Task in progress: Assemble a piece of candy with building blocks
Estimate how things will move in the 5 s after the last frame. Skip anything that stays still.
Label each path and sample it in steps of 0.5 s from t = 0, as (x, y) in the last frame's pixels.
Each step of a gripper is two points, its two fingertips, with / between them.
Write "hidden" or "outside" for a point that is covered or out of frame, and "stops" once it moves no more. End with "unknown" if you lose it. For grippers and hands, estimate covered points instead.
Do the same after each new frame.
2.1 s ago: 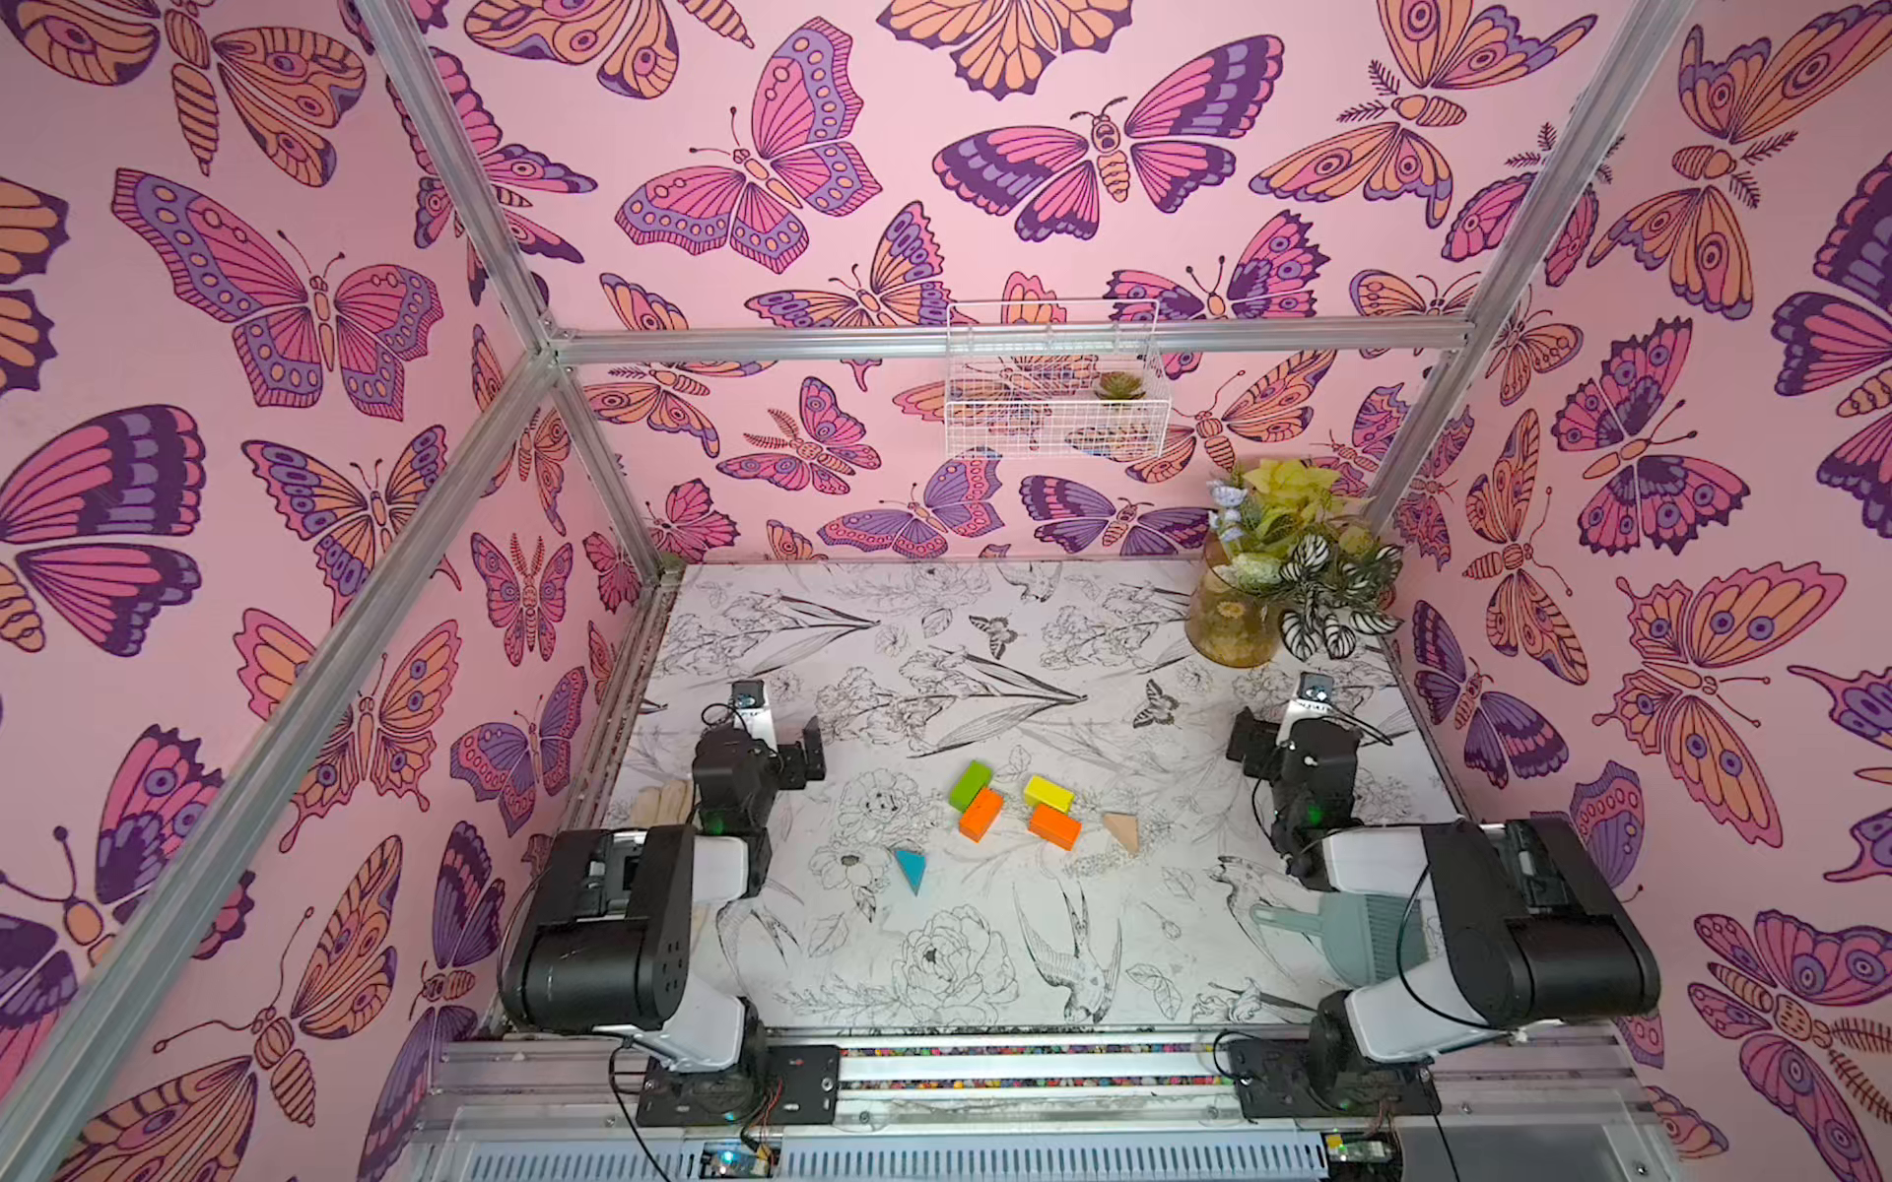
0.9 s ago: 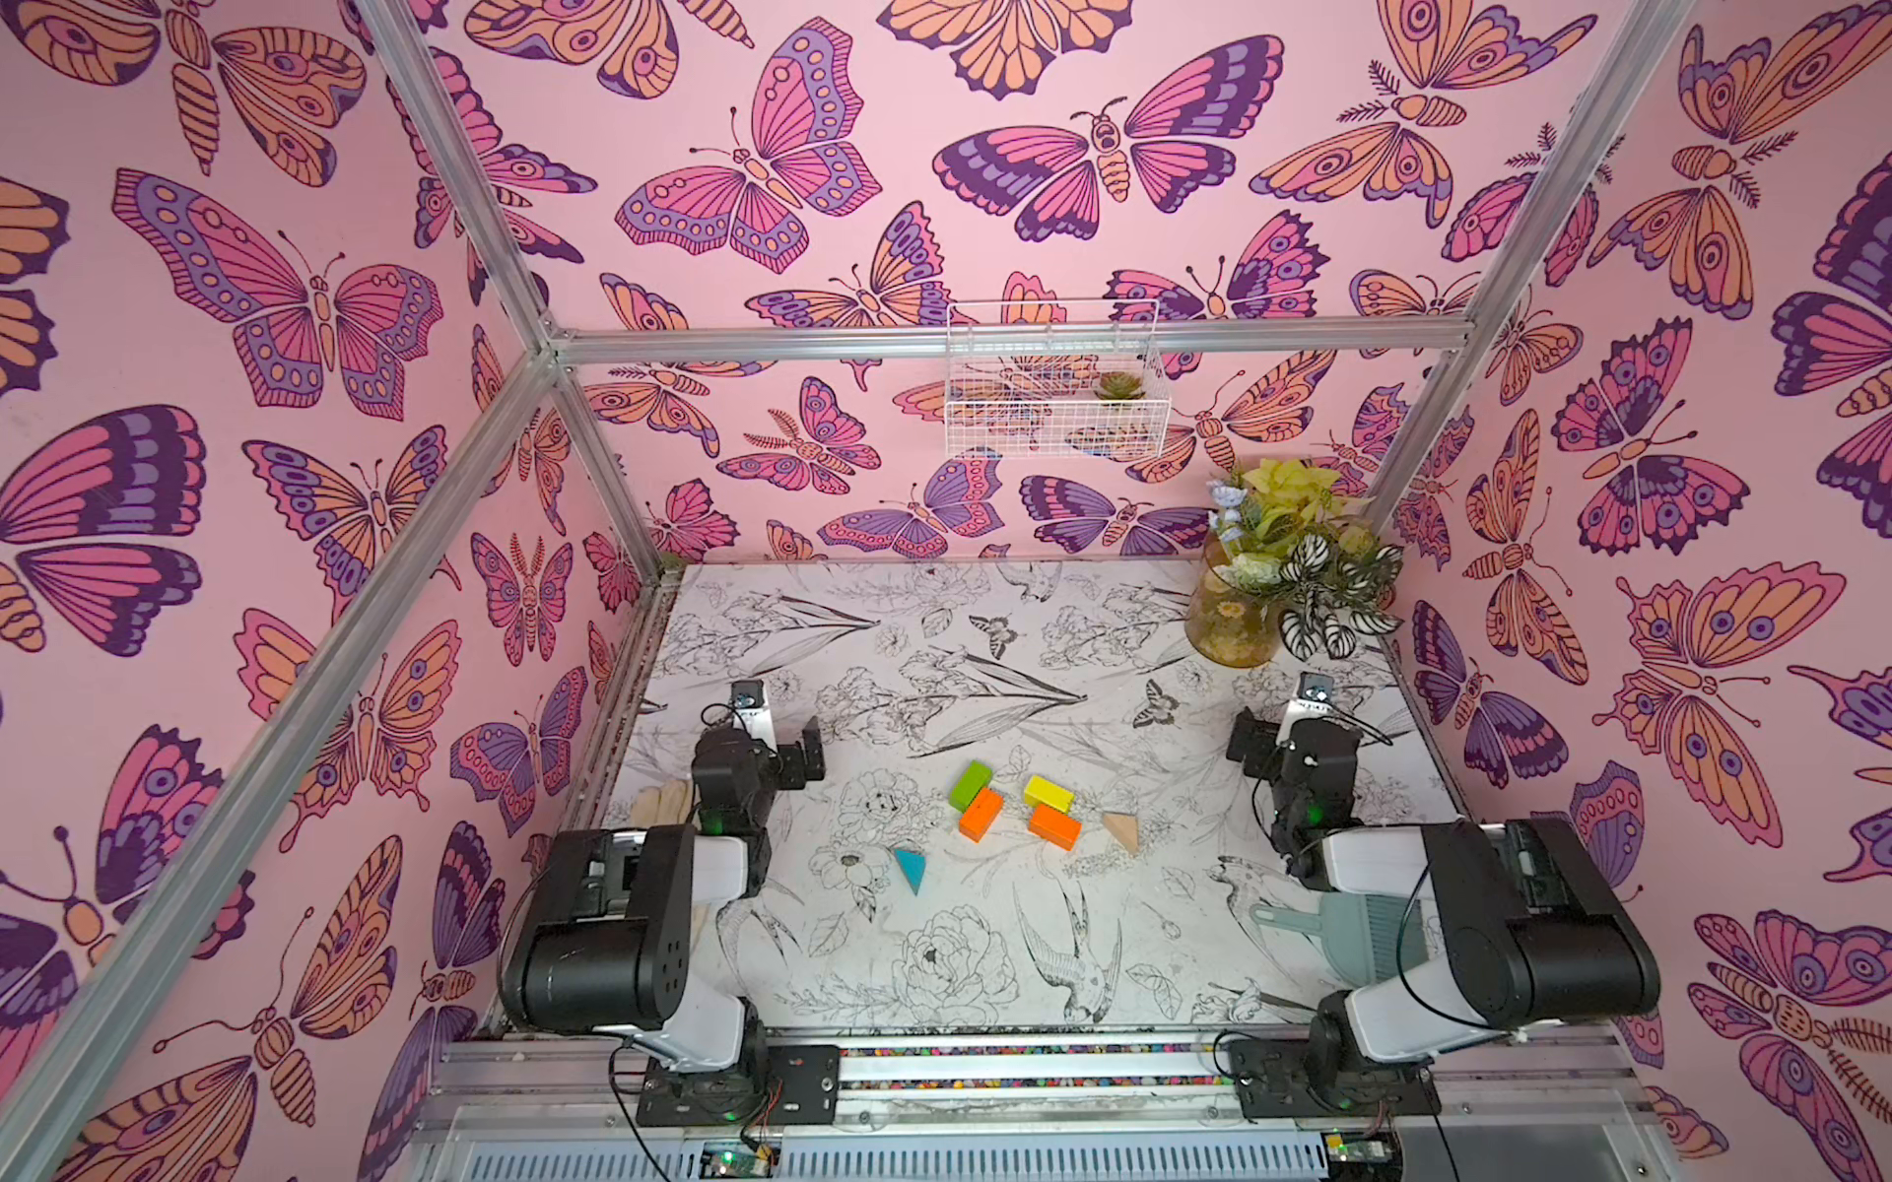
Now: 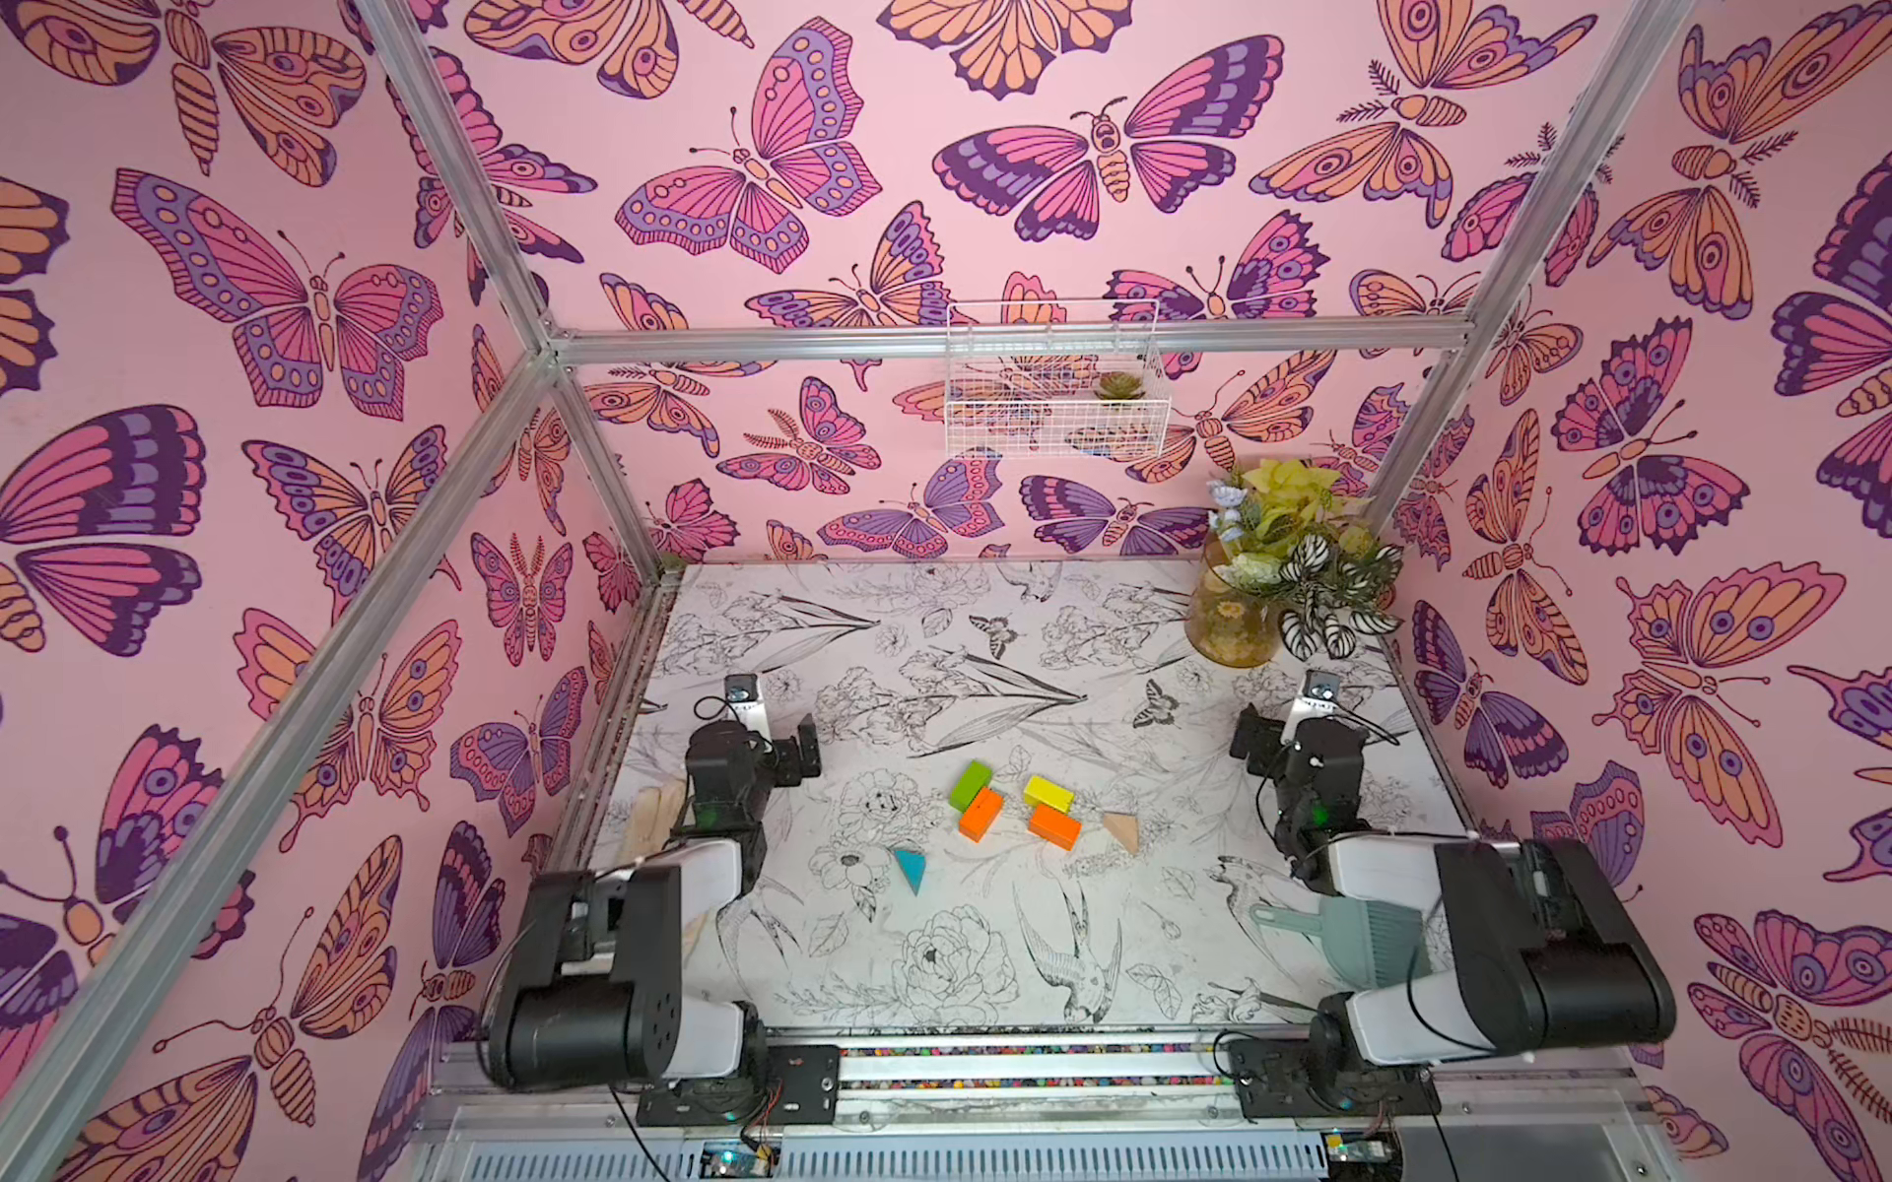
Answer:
robot's left gripper: (737, 720)/(810, 717) (677, 661)/(759, 642) (706, 665)/(779, 651) (762, 672)/(830, 667) (809, 686)/(879, 690) (834, 689)/(899, 694) (809, 699)/(874, 696) (816, 707)/(879, 703) stops
robot's right gripper: (1251, 707)/(1326, 720) (1308, 605)/(1390, 627) (1194, 618)/(1259, 620) (1105, 638)/(1169, 625) (1065, 645)/(1129, 627) (1003, 659)/(1064, 636) (1015, 768)/(1067, 733) (1017, 798)/(1058, 765) (1027, 806)/(1060, 777) (1029, 798)/(1051, 778) (1039, 789)/(1049, 780)

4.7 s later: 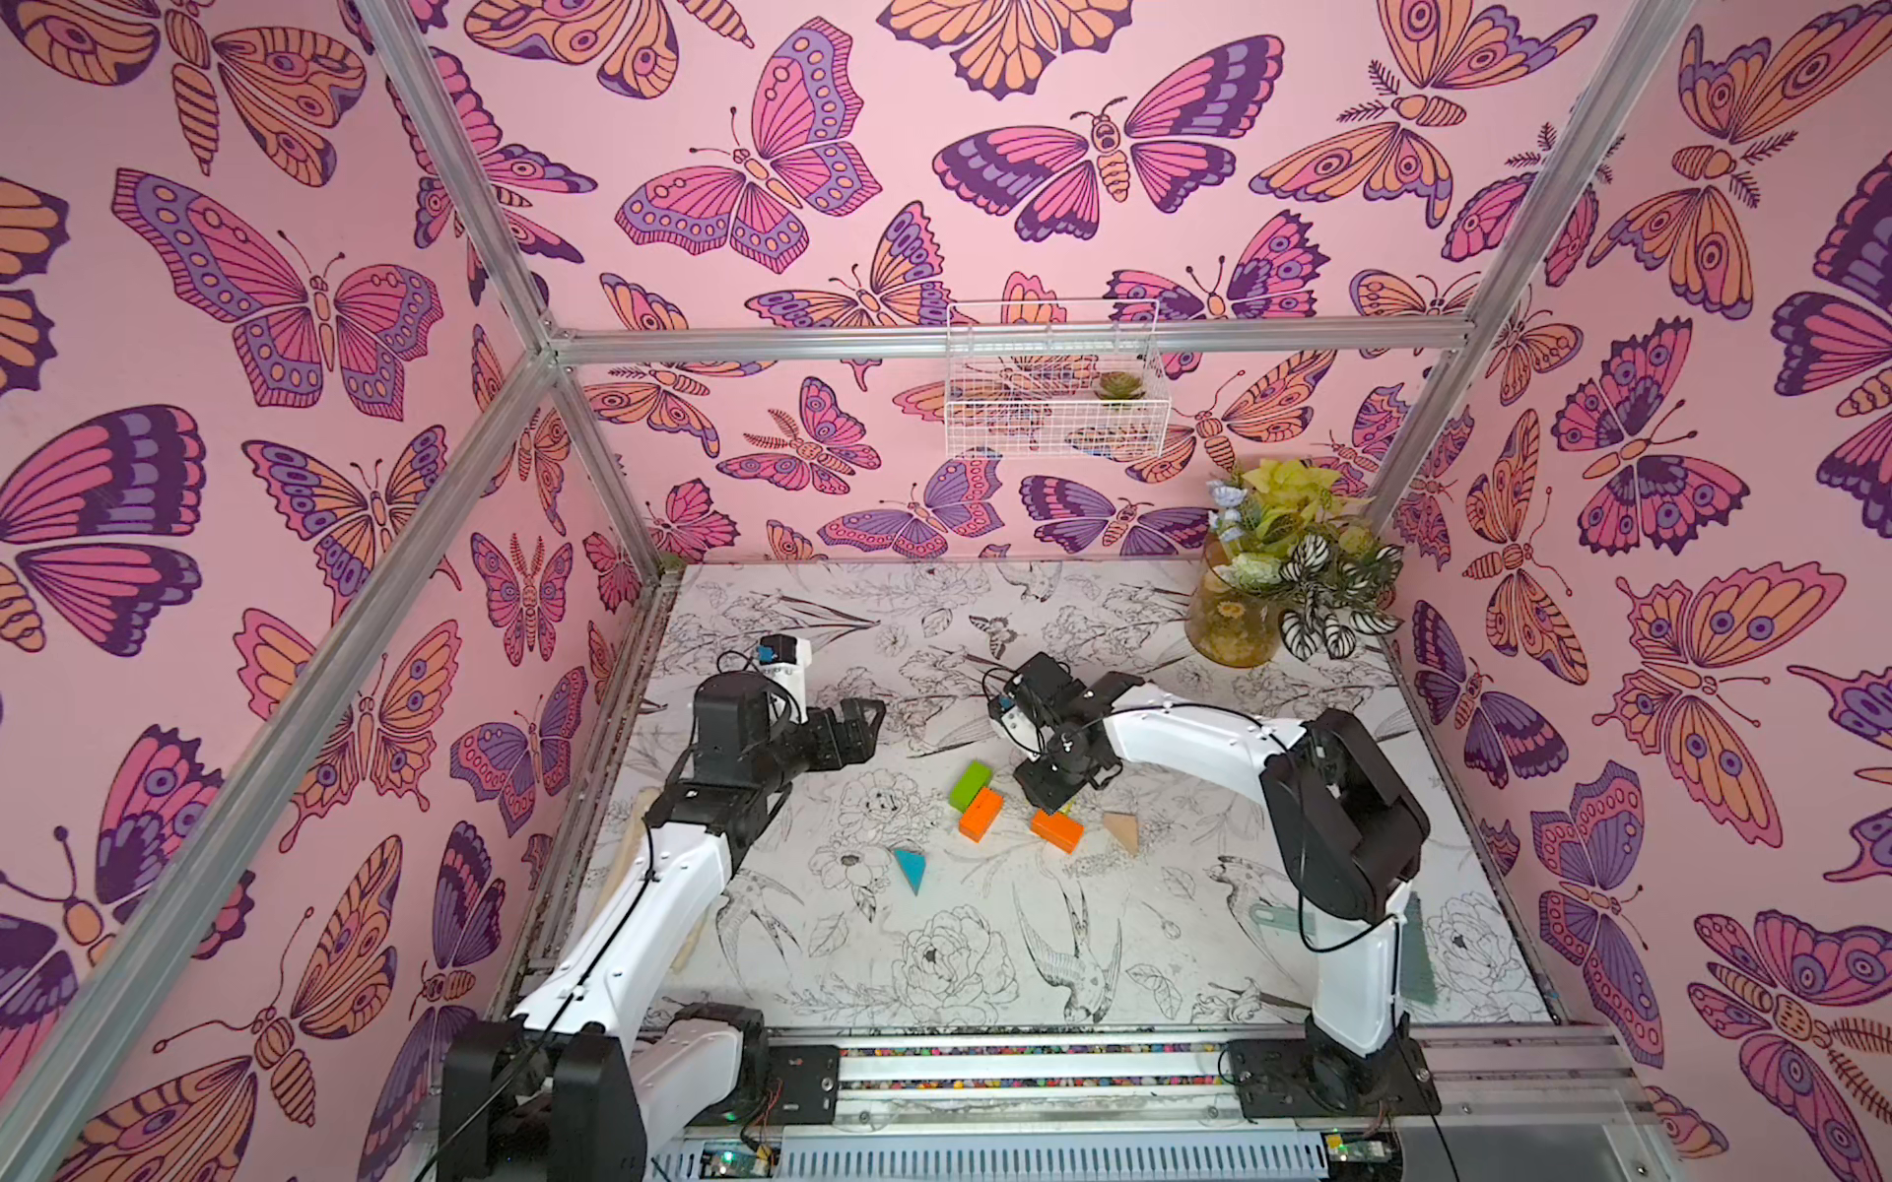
robot's right gripper: (1030, 801)/(1051, 782) (1038, 775)/(1050, 760) (1051, 766)/(1057, 747) (1053, 751)/(1055, 731) (1047, 744)/(1049, 718) (1044, 704)/(1053, 667) (1046, 825)/(1054, 789) (1052, 839)/(1060, 805) (1056, 834)/(1060, 814) (1050, 767)/(1054, 747) (1048, 762)/(1051, 741)

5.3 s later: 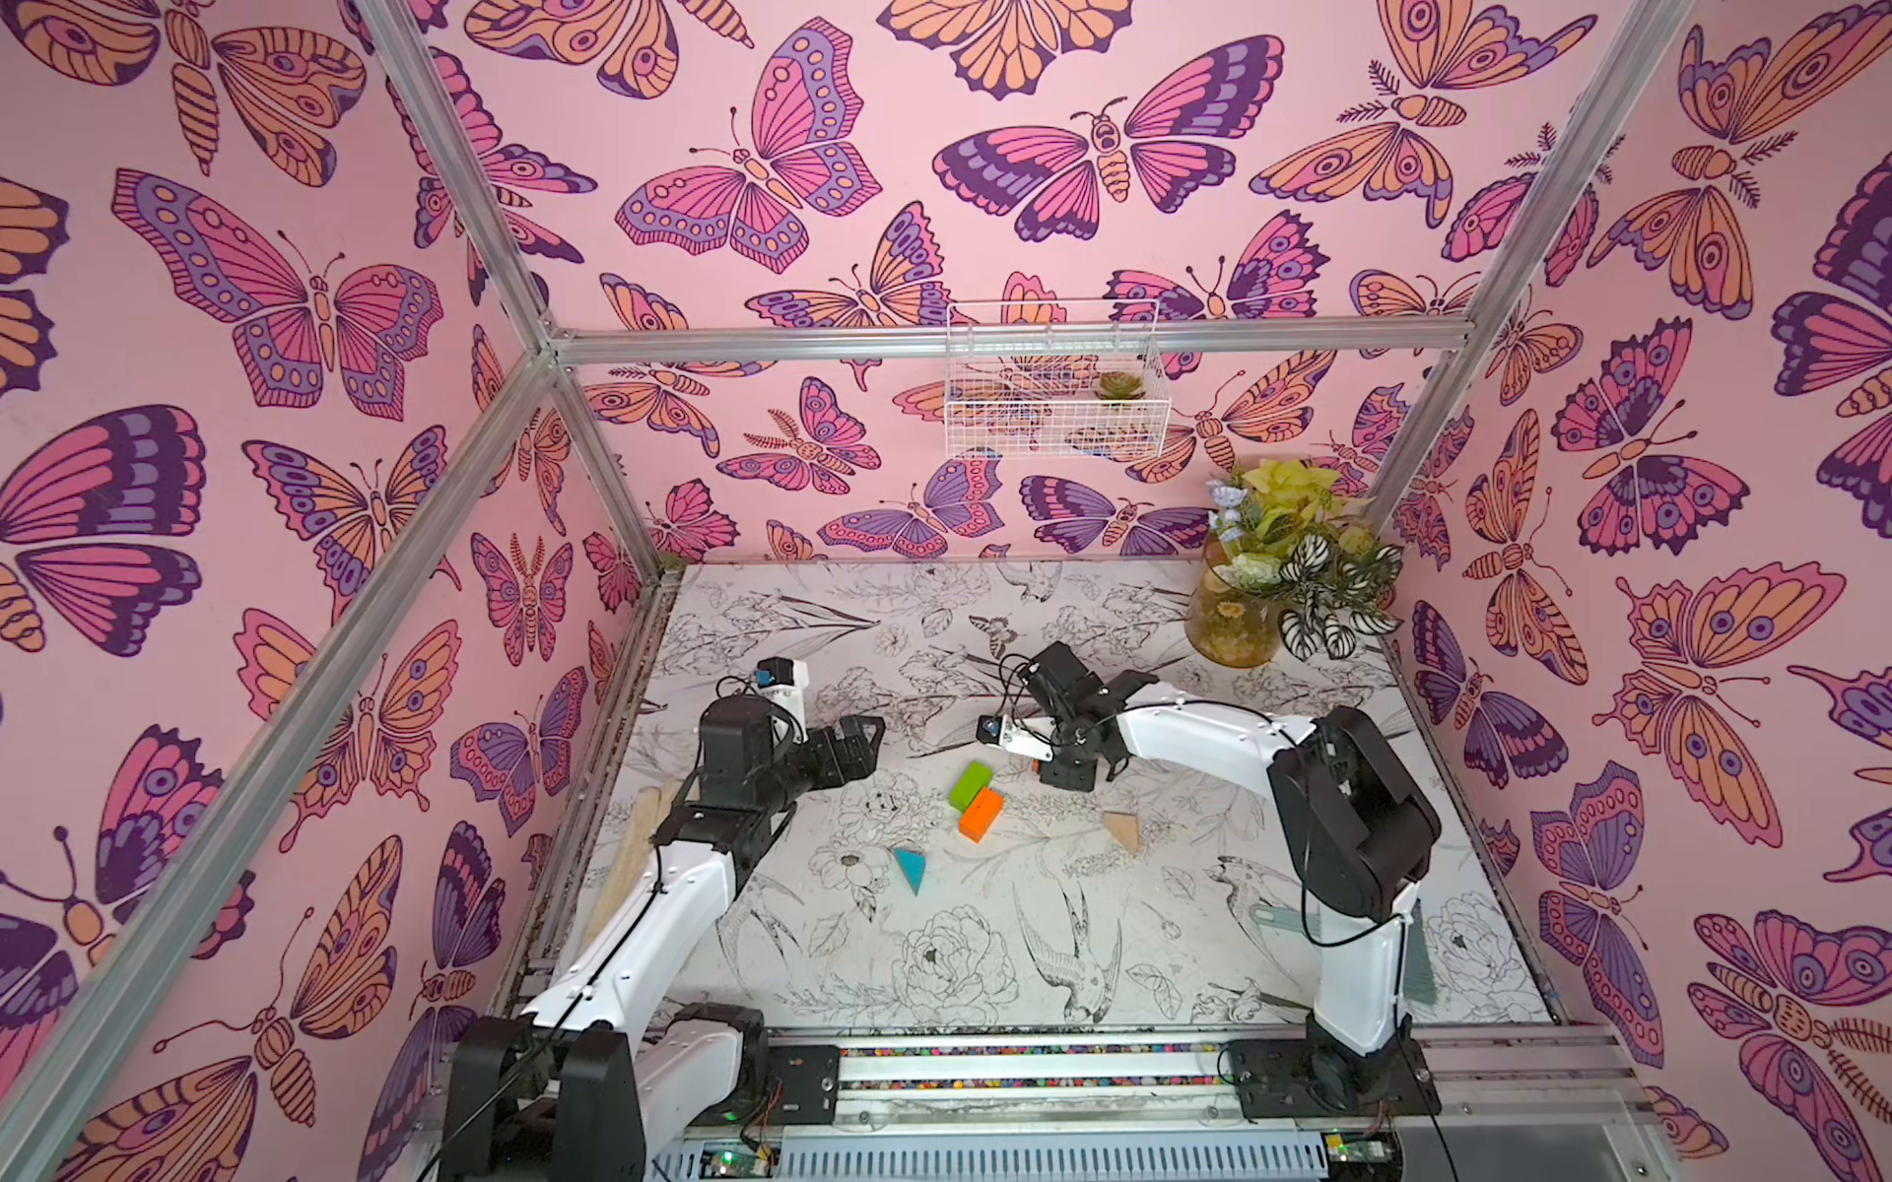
robot's right gripper: (1052, 772)/(1055, 749) (1044, 771)/(1059, 704) (1065, 730)/(1085, 668) (1042, 720)/(1052, 663) (1041, 741)/(1047, 692) (1049, 754)/(1056, 707) (1044, 768)/(1049, 718) (1050, 780)/(1055, 728) (1051, 763)/(1055, 730) (1052, 770)/(1058, 722) (1063, 709)/(1084, 645)

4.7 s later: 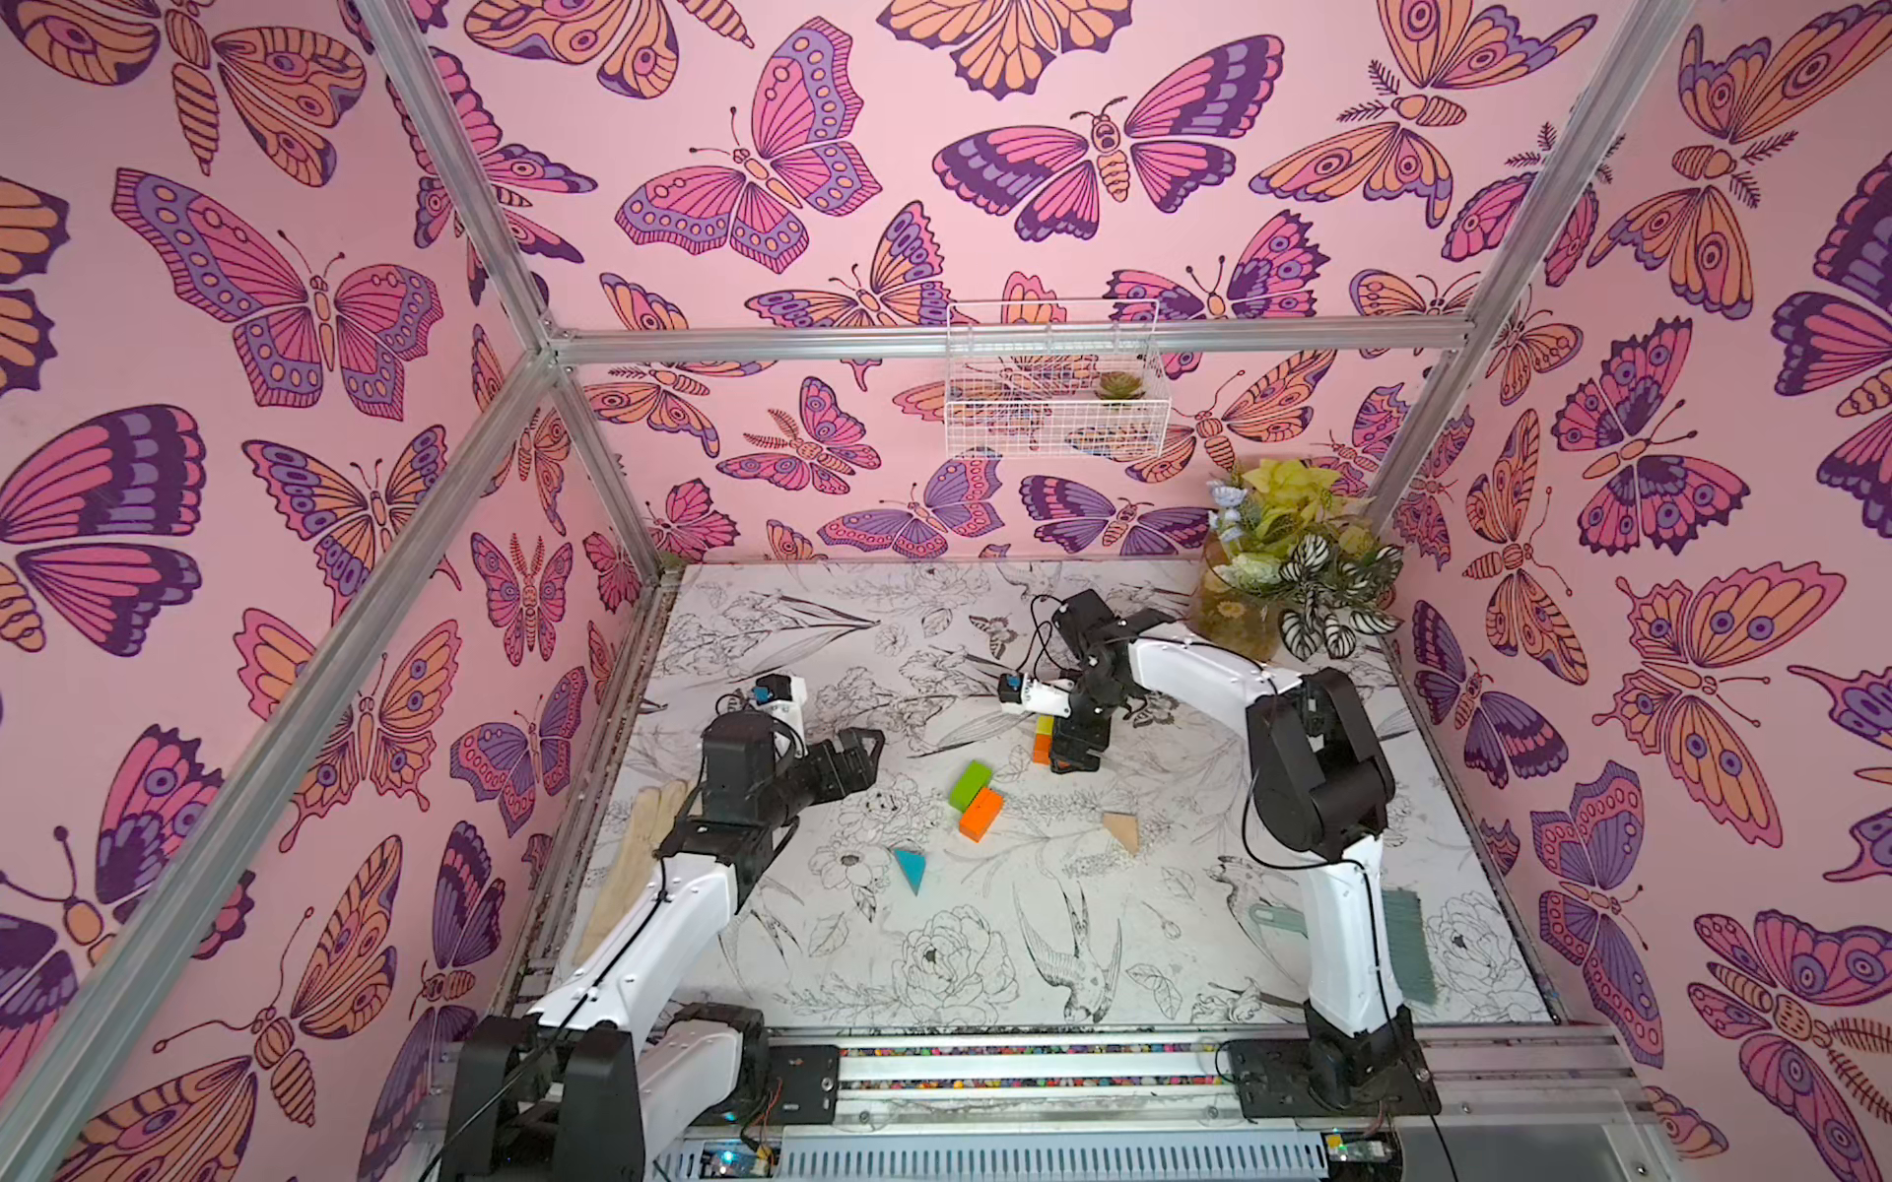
robot's left gripper: (825, 751)/(881, 736) (814, 701)/(875, 692) (809, 688)/(872, 680) (871, 731)/(930, 731) (861, 777)/(880, 768) (848, 785)/(849, 784) (839, 788)/(840, 786) (846, 789)/(849, 786) (890, 739)/(891, 738) (937, 725)/(938, 724) (947, 742)/(948, 742)
robot's right gripper: (1054, 770)/(1061, 715) (1080, 610)/(1129, 549) (1152, 516)/(1153, 516) (1102, 590)/(1104, 589) (1000, 843)/(1001, 843) (991, 856)/(992, 855) (955, 802)/(956, 801) (953, 771)/(954, 770) (974, 799)/(975, 798) (998, 803)/(998, 803) (989, 794)/(990, 794)

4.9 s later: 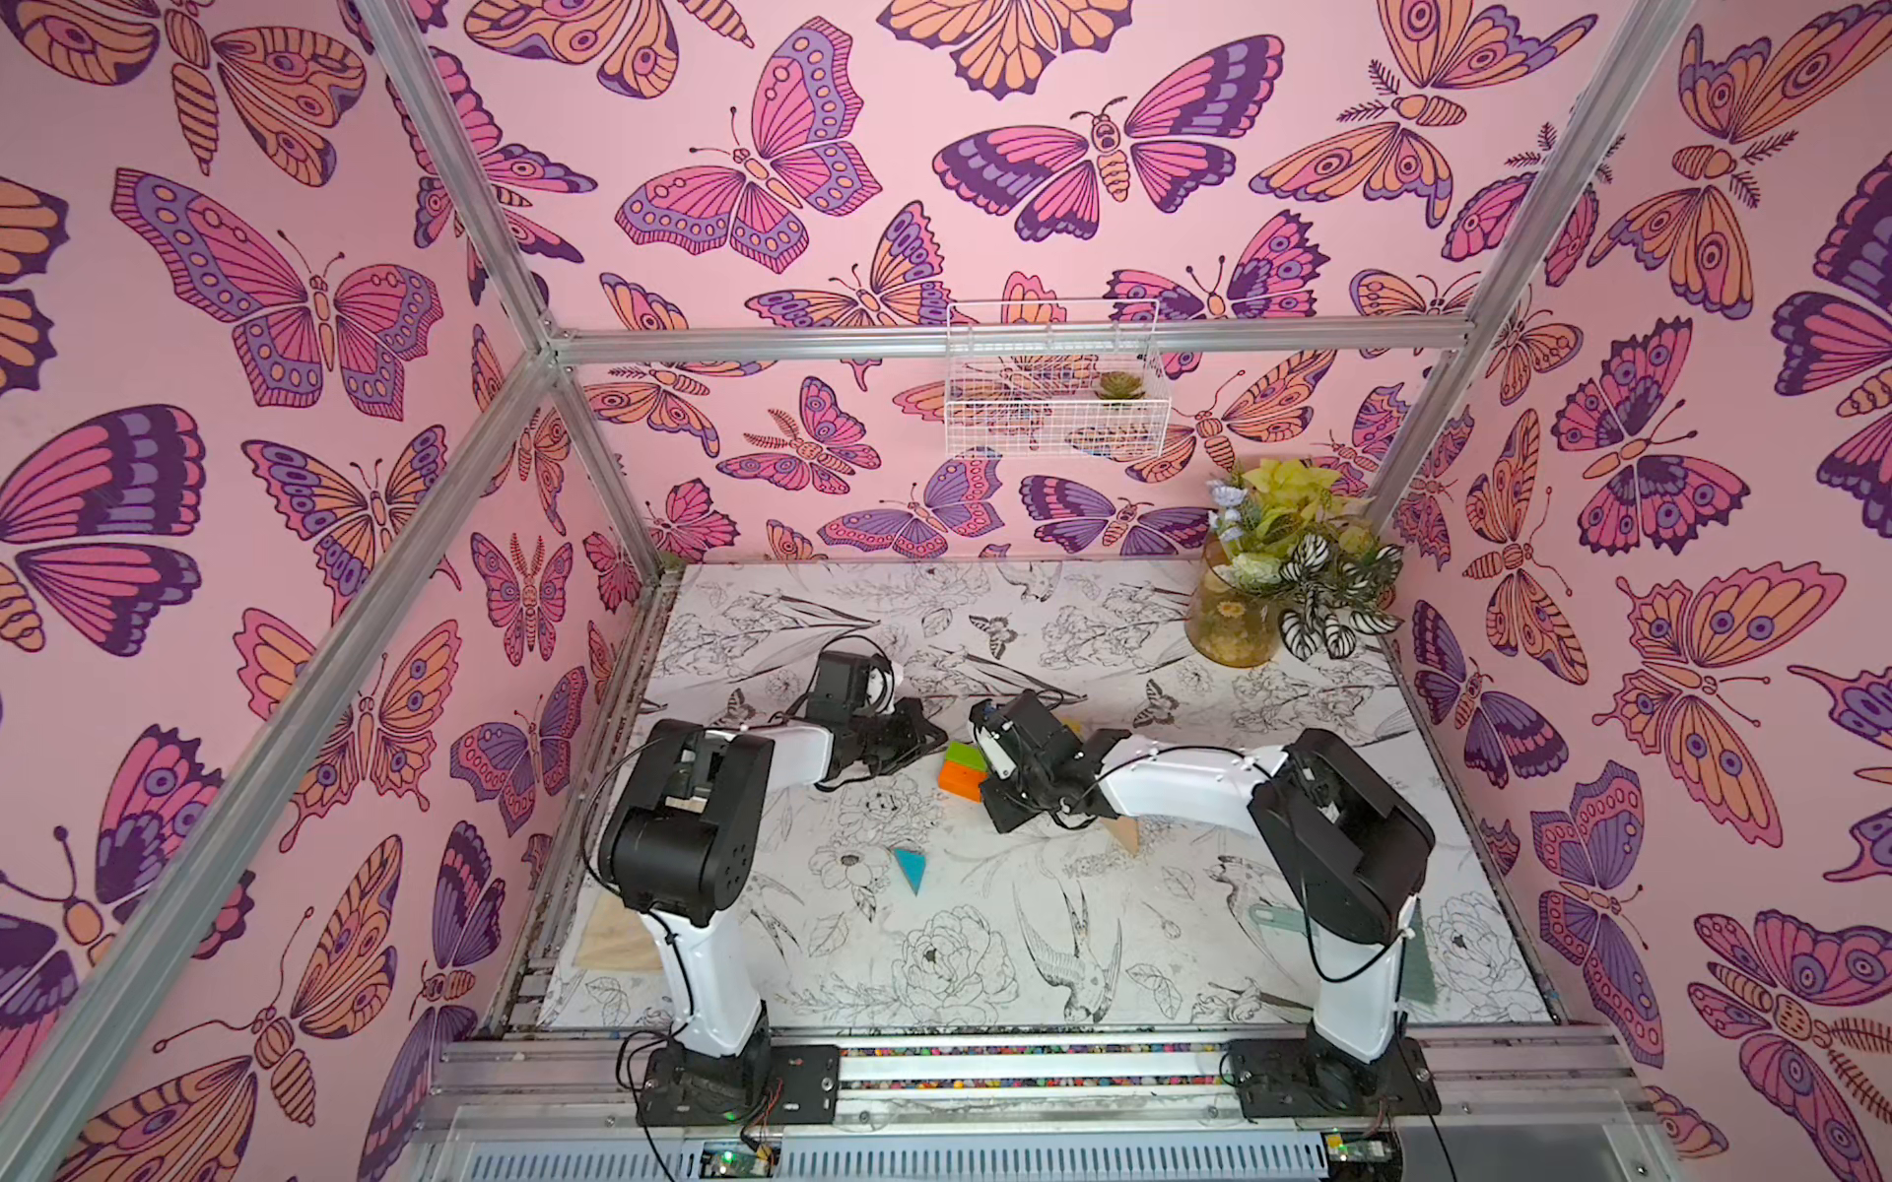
orange rectangular block: (961, 780) (961, 780) (961, 780) (961, 780) (961, 780) (961, 780) (961, 780) (961, 780) (966, 767) (998, 714) (1111, 726)
robot's left gripper: (948, 738)/(949, 738) (947, 743)/(948, 742) (915, 719)/(937, 712) (874, 741)/(907, 734) (863, 747)/(899, 738) stops
robot's right gripper: (992, 798)/(992, 798) (986, 788)/(987, 788) (1000, 773)/(1014, 765) (953, 768)/(984, 716) (955, 787)/(973, 728) (955, 794)/(973, 735) (955, 803)/(970, 746) (953, 793)/(966, 747) (954, 784)/(966, 747) (986, 725)/(1004, 687) (1117, 746)/(1141, 709)

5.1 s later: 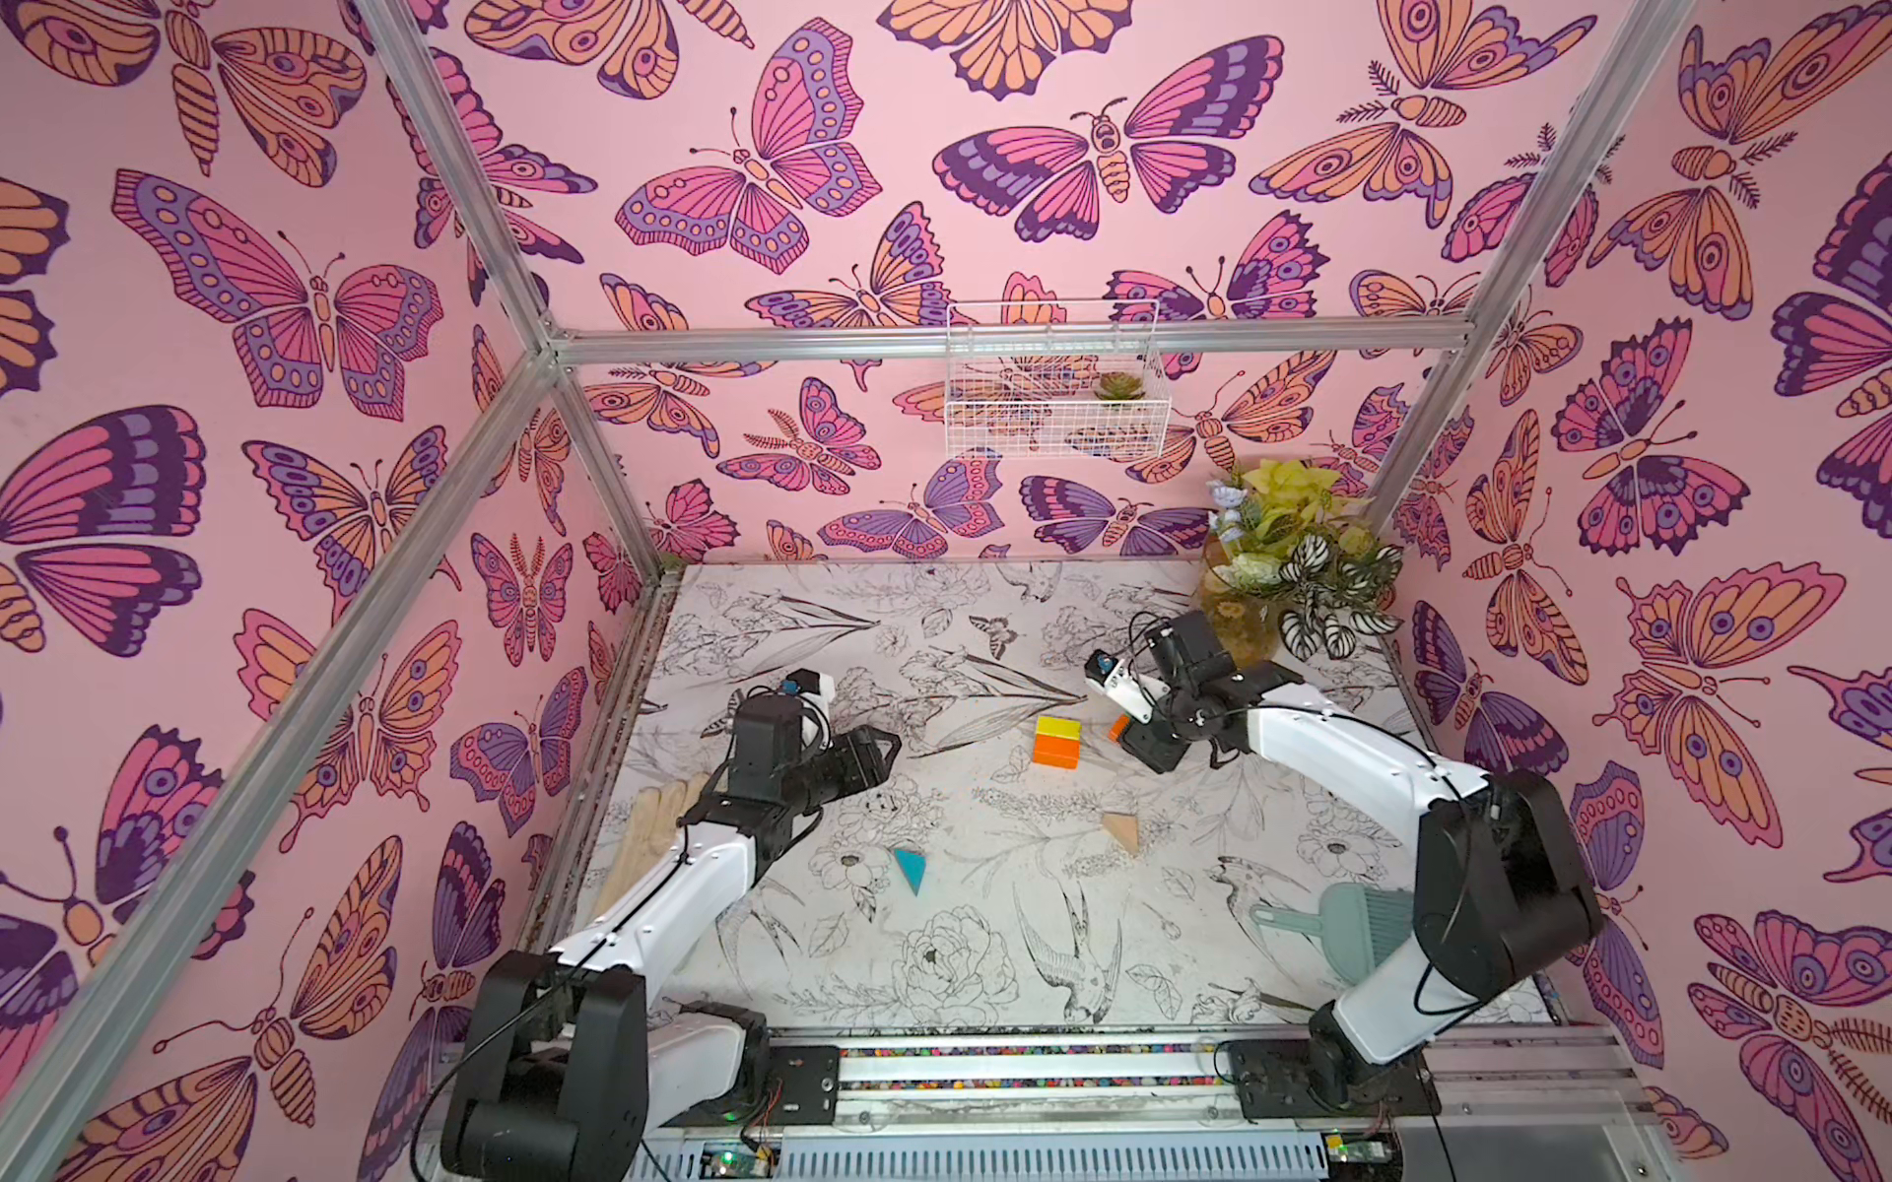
orange rectangular block: (1132, 736) (1120, 759) (1108, 754) stops
robot's right gripper: (1125, 746)/(1149, 711) (1113, 765)/(1127, 724) (1101, 757)/(1108, 715) (1107, 768)/(1110, 727) (1102, 763)/(1106, 723) (1100, 763)/(1103, 724) (1097, 765)/(1101, 726) (1095, 770)/(1100, 726) (1092, 749)/(1101, 702) (1140, 709)/(1141, 708) (1157, 694)/(1158, 693)

